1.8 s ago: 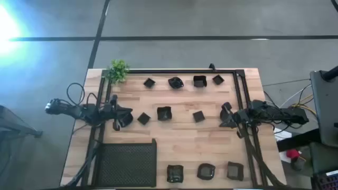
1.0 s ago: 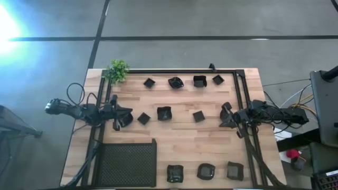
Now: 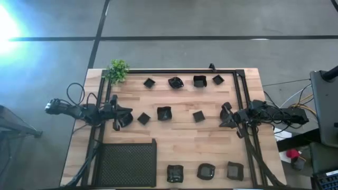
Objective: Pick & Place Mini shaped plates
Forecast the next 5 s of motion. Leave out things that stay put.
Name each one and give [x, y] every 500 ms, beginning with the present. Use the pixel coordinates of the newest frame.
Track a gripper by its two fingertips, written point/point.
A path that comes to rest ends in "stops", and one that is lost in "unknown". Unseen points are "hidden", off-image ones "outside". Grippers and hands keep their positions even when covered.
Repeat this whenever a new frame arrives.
robot's right gripper: [219, 127]/[219, 127] [219, 127]/[219, 127] [219, 127]/[219, 127] [225, 123]/[225, 123] [218, 108]/[218, 108] [213, 101]/[213, 101] [211, 92]/[211, 92] [209, 85]/[209, 85] [210, 82]/[210, 82] [207, 83]/[209, 82] [206, 83]/[210, 82]

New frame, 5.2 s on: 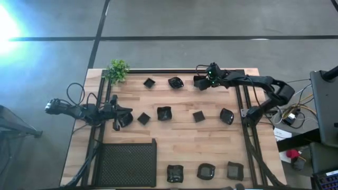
black square mini plate: [200, 81] [200, 81] [197, 81] [195, 82] [193, 88] [190, 97] [188, 96] [186, 95] [185, 95] stops
robot's left gripper: [133, 112]/[133, 112] [133, 112]/[133, 112] [133, 112]/[133, 112] [133, 112]/[133, 112] [133, 112]/[133, 112] [133, 111]/[133, 111] [132, 107]/[132, 107] [141, 105]/[141, 105] [154, 103]/[155, 105] [164, 96]/[166, 99] [174, 94]/[176, 96]
robot's right gripper: [204, 83]/[207, 83] [203, 84]/[206, 84] [202, 83]/[202, 83] [201, 80]/[201, 80] [198, 88]/[198, 88] [195, 96]/[195, 96] [195, 95]/[195, 95] [191, 92]/[191, 92] [190, 91]/[190, 91] stops

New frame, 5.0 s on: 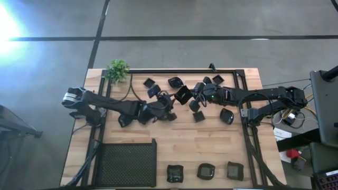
black square mini plate: [184, 95] [183, 97] [183, 97] [183, 96] [183, 96] [183, 96] [183, 96] [182, 96] [180, 96] [179, 96] [172, 96]
robot's left gripper: [174, 94]/[176, 96] [175, 88]/[177, 91] [175, 89]/[177, 91] [176, 90]/[178, 93] [176, 91]/[177, 94] [174, 90]/[176, 93] [174, 91]/[176, 93] [175, 92]/[175, 92] [175, 92]/[175, 92] [174, 92]/[174, 92] [164, 91]/[164, 91]
robot's right gripper: [188, 91]/[188, 91] [187, 92]/[187, 92] [187, 92]/[187, 92] [187, 92]/[187, 92] [186, 91]/[186, 91] [186, 91]/[186, 91] [186, 91]/[186, 91] [186, 91]/[186, 91] [186, 92]/[186, 92] [184, 94]/[186, 91] [188, 98]/[190, 94]

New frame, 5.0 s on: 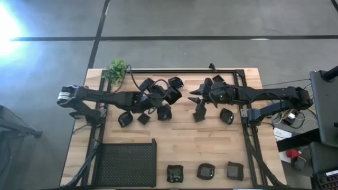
black square mini plate: [172, 96] [151, 98] [138, 126] [136, 147] [138, 159] [139, 169] [138, 175] [133, 176] [130, 175] [128, 175] [125, 174]
robot's left gripper: [164, 91]/[164, 91] [144, 94]/[144, 94] [134, 121]/[134, 121] [135, 143]/[135, 143] [136, 154]/[136, 154] [138, 165]/[138, 165] [137, 168]/[137, 168] [130, 168]/[130, 168] [127, 168]/[127, 168] [126, 168]/[126, 168] [124, 169]/[124, 169]
robot's right gripper: [188, 98]/[190, 94] [193, 100]/[194, 96] [194, 103]/[195, 99] stops

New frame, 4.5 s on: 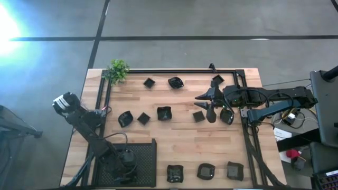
black square mini plate: [128, 175] [125, 174] [122, 174] [117, 176] [115, 174] stops
robot's left gripper: [126, 168]/[126, 168] [124, 169]/[124, 169] [120, 168]/[120, 168] [114, 170]/[114, 170] [113, 168]/[113, 168] [111, 169]/[111, 169] [111, 168]/[111, 168] [112, 167]/[112, 168] [111, 164]/[110, 166] [119, 156]/[119, 159] [134, 136]/[135, 138]

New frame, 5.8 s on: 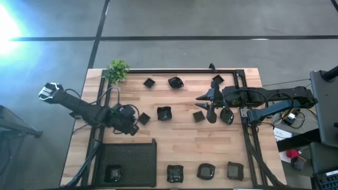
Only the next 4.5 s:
black rounded mini plate: hidden [126, 119] [126, 119] [126, 119] [126, 119] [126, 119] [126, 120] [127, 123] [127, 134] [130, 148]
robot's left gripper: [134, 117]/[135, 118] [128, 118]/[130, 119] [129, 120]/[131, 121] [130, 121]/[131, 122] [129, 121]/[131, 122] [129, 122]/[130, 123] [130, 123]/[130, 123] [133, 124]/[133, 124] [134, 131]/[134, 131] [136, 144]/[136, 144]

